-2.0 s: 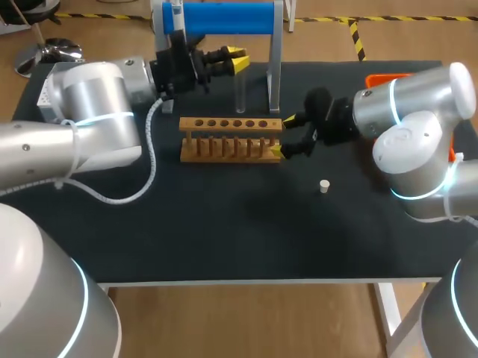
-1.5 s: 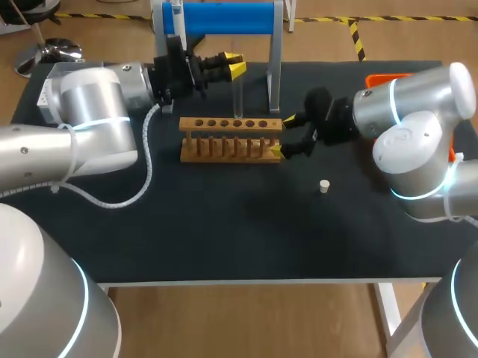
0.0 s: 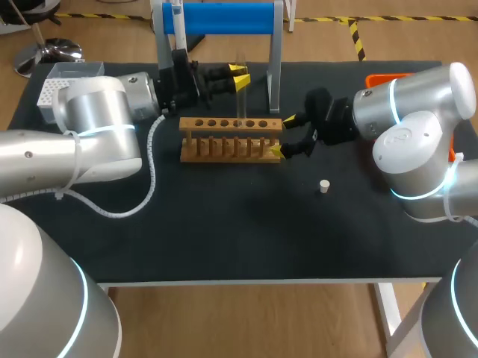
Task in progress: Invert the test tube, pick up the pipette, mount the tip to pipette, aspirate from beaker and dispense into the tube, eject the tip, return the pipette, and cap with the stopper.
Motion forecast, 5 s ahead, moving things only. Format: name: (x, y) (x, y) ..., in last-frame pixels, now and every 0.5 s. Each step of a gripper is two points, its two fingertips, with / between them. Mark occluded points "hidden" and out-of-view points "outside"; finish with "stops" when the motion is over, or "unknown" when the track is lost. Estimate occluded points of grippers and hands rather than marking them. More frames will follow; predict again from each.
clear glass test tube: (241, 89) (241, 89) (240, 88) (239, 91) (239, 95) (238, 97) (238, 99) (238, 102) (238, 104) (238, 108) (238, 111)
robot's left gripper: (247, 71)/(250, 76) (247, 71)/(249, 77) (247, 67)/(250, 73) (248, 70)/(250, 75) (246, 74)/(248, 80) (246, 78)/(248, 84) (246, 80)/(248, 85) (244, 84)/(247, 89) (244, 87)/(247, 92) (243, 90)/(246, 95) (243, 93)/(245, 98)

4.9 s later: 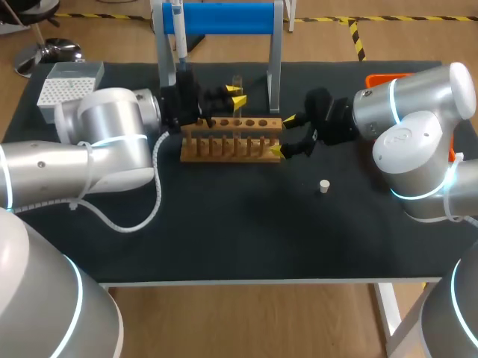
robot's left gripper: (243, 92)/(246, 97) (243, 94)/(246, 99) (242, 91)/(249, 105) (218, 70)/(229, 94) (164, 55)/(178, 78) (154, 55)/(168, 80) (100, 50)/(122, 70) (50, 63)/(78, 76) (53, 64)/(82, 78) (47, 71)/(77, 82) (53, 74)/(84, 82)

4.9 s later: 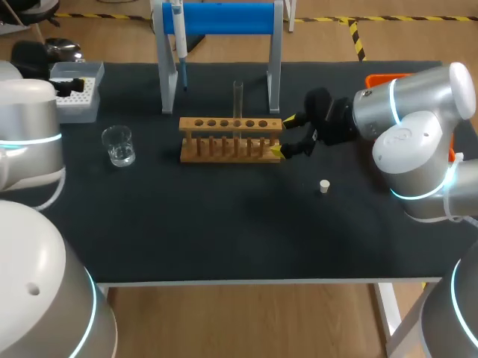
robot's left gripper: (51, 73)/(82, 81) (58, 72)/(89, 79) (61, 73)/(85, 78) (64, 78)/(85, 81) stops

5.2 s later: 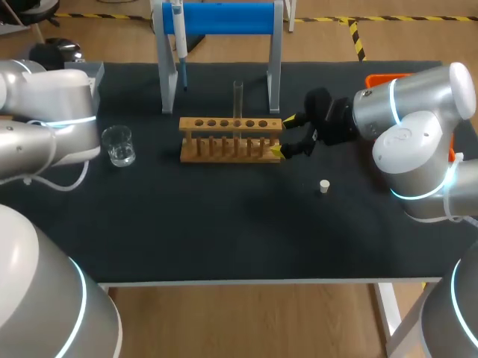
robot's left gripper: (65, 79)/(77, 80) (65, 80)/(77, 81) (65, 80)/(77, 82) (65, 80)/(77, 81) (68, 81)/(75, 81) (70, 81)/(73, 81) (70, 80)/(73, 80) (68, 70)/(70, 71) (64, 58)/(66, 58) (75, 40)/(78, 41) (65, 42)/(68, 43)

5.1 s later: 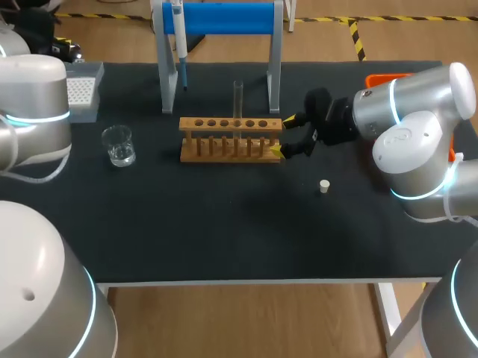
blue pipette tip: hidden hidden (127, 75) (148, 86) (169, 97) (200, 107) (243, 111) (264, 102) (267, 100) stops
robot's left gripper: (65, 41)/(68, 42) (86, 45)/(88, 46) (137, 72)/(139, 74) (123, 73)/(124, 75) (154, 91)/(154, 93) (206, 107)/(207, 109) (251, 103)/(251, 105) (274, 94)/(275, 97) stops
robot's right gripper: (270, 151)/(281, 128) (270, 151)/(281, 128) (270, 151)/(281, 128) (270, 151)/(281, 128) (270, 151)/(281, 128) (270, 151)/(281, 128) (270, 151)/(281, 128) (270, 151)/(281, 128) (270, 151)/(281, 128) (273, 146)/(285, 123) (290, 148)/(295, 121)

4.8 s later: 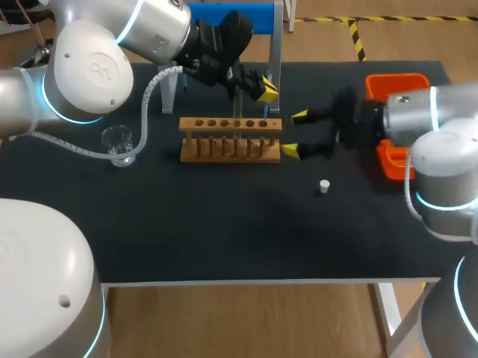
blue pipette tip: (267, 100) (267, 100) (267, 100) (267, 100) (267, 100) (267, 100) (267, 101) (267, 101) (294, 115) (319, 124) (329, 127)
robot's left gripper: (276, 93)/(276, 95) (276, 93)/(276, 96) (276, 93)/(276, 96) (276, 93)/(276, 96) (276, 94)/(276, 96) (276, 94)/(276, 96) (276, 94)/(276, 96) (276, 93)/(276, 96) (273, 83)/(279, 107) stops
robot's right gripper: (280, 149)/(289, 123) (300, 143)/(302, 113) (289, 132)/(286, 100) (276, 125)/(270, 95) (263, 120)/(256, 92) (254, 113)/(251, 95) (251, 110)/(250, 102) (252, 109)/(252, 107) (274, 119)/(274, 117) (306, 128)/(306, 126) (306, 128)/(306, 126)

